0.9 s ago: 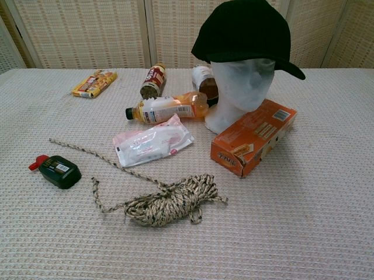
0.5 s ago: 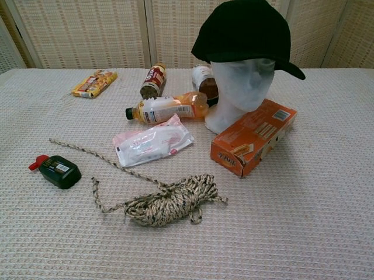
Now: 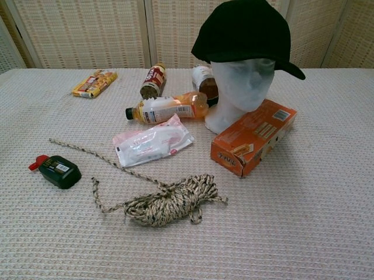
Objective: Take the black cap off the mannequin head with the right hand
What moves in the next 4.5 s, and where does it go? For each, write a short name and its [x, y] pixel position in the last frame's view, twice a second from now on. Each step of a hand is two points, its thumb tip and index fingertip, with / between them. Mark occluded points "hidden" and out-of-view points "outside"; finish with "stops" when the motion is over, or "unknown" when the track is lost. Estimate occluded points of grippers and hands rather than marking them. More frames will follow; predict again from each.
black baseball cap: [245, 36] [245, 36] [244, 36] [246, 34] [254, 30] [265, 22] [302, 27] [330, 56] [335, 80] [333, 99]
right robot hand: outside outside [289, 95]/[281, 60] [279, 79]/[274, 54] [287, 60]/[283, 38] [302, 29]/[299, 13] outside outside outside [371, 105]/[359, 87]

